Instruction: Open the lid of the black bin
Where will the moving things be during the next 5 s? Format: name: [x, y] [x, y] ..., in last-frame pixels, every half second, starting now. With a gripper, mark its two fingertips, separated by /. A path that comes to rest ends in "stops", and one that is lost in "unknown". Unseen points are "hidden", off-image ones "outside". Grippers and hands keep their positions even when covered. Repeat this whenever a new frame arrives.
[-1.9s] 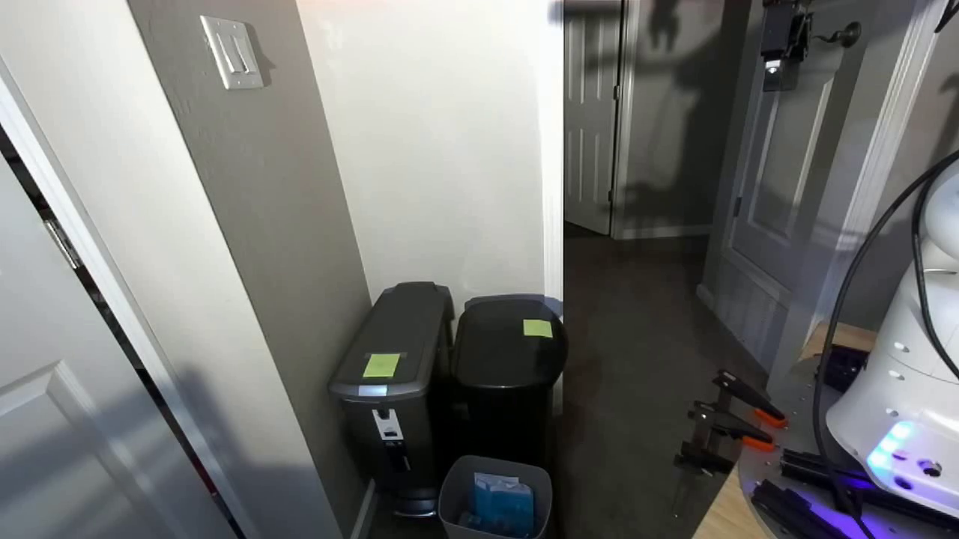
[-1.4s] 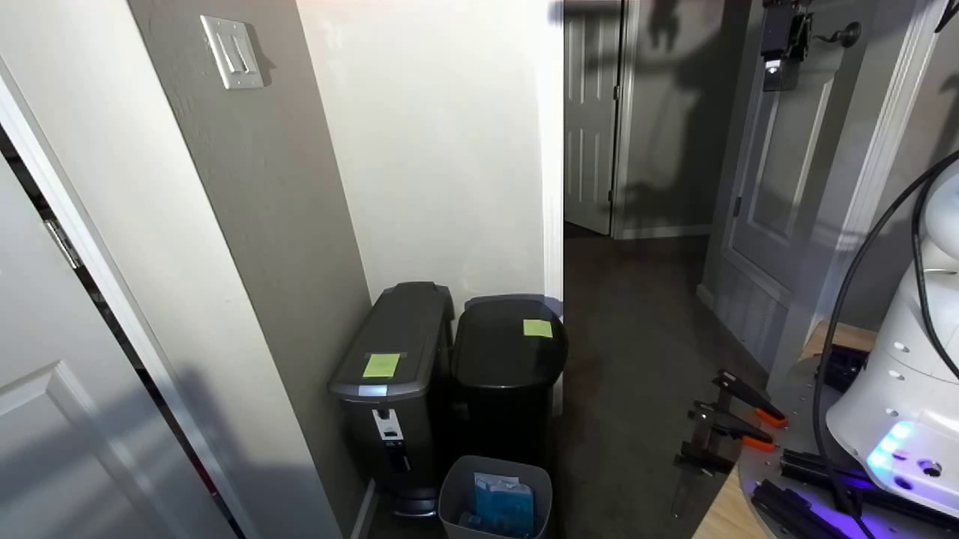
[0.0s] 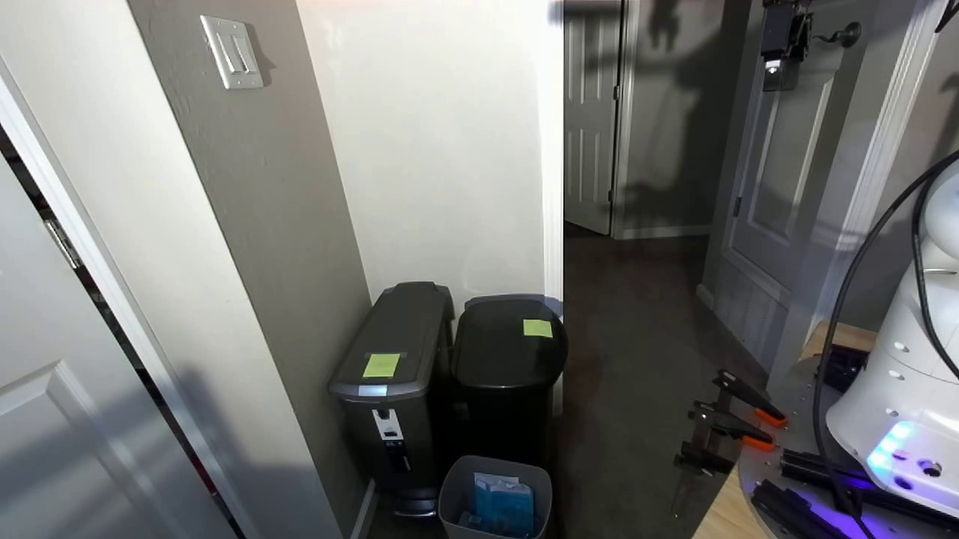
gripper: [789, 91]/[773, 92] [789, 91]/[773, 92] [769, 95]/[748, 96] [719, 135]/[693, 137] [686, 183]/[656, 182] [681, 190]/[649, 189] [681, 190]/[649, 188] [670, 205]/[638, 200] [656, 222]/[625, 213] [648, 240]/[618, 227] [632, 257]/[605, 242]

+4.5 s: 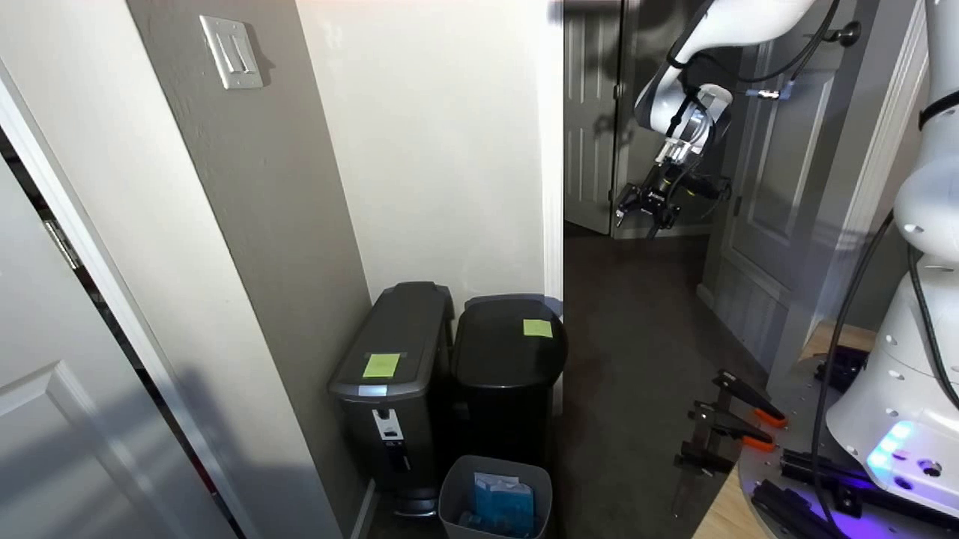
gripper: [647, 241]/[617, 229] [631, 257]/[604, 242] [622, 273]/[597, 257] [614, 294]/[589, 276] [604, 302]/[580, 285] [605, 302]/[581, 285] [600, 310]/[577, 292] [593, 320]/[571, 301] [586, 325]/[565, 306] [575, 328]/[555, 310] [568, 335]/[548, 315]

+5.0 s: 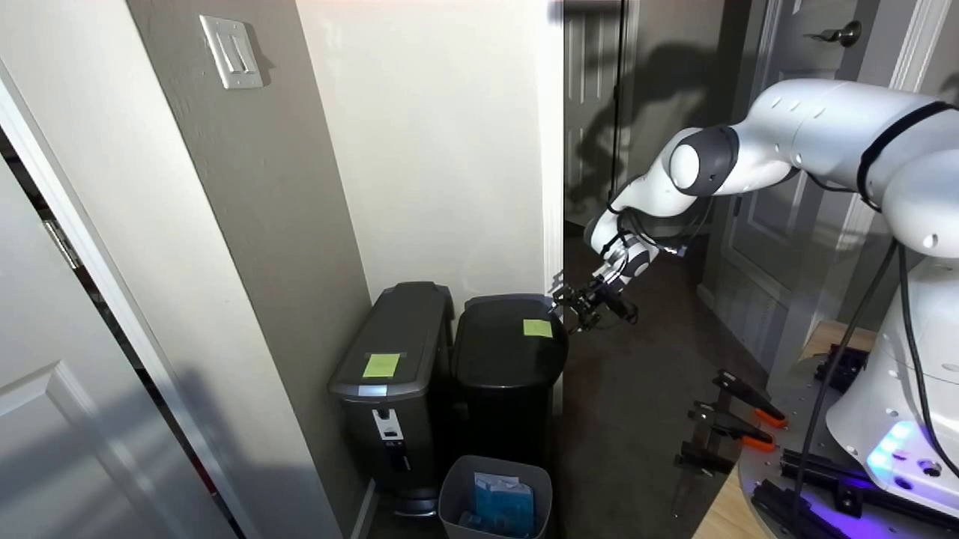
gripper: [568, 335]/[548, 315] [558, 334]/[540, 312] [556, 328]/[538, 306] [564, 320]/[543, 302] [574, 319]/[550, 301] [586, 326]/[561, 309] [577, 330]/[552, 314] [572, 338]/[548, 321] [560, 340]/[537, 322] [556, 337]/[534, 319] [555, 328]/[534, 309]

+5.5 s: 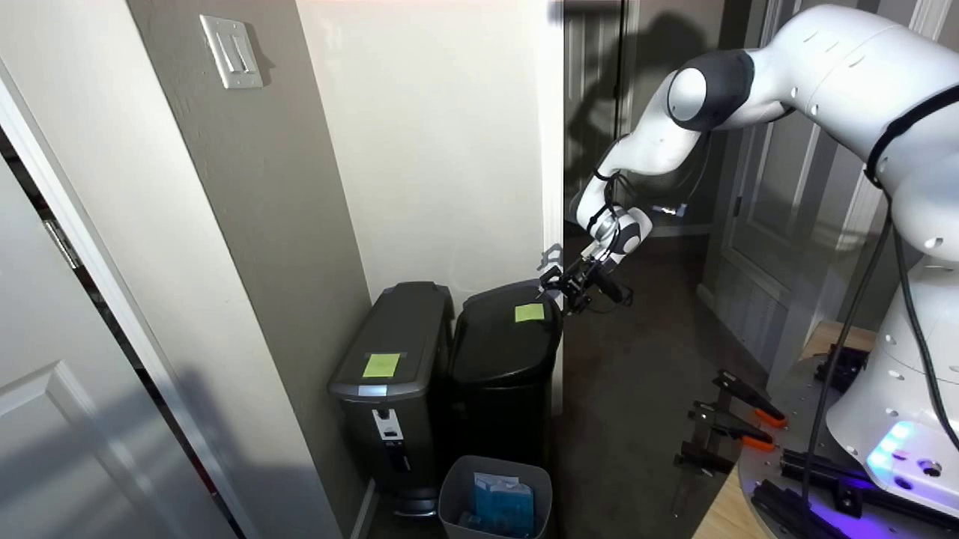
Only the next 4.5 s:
black bin lid: [505, 334] [505, 329] [502, 323] [497, 319] [490, 314] [479, 310] [469, 309] [459, 309] [449, 309] [441, 310]
gripper: [557, 319]/[536, 301] [554, 309]/[532, 291] [546, 302]/[524, 284] [536, 296]/[513, 279] [524, 283]/[500, 268] [499, 277]/[475, 261] [476, 271]/[451, 253] [458, 279]/[431, 261] [449, 296]/[421, 279] [459, 289]/[432, 272]

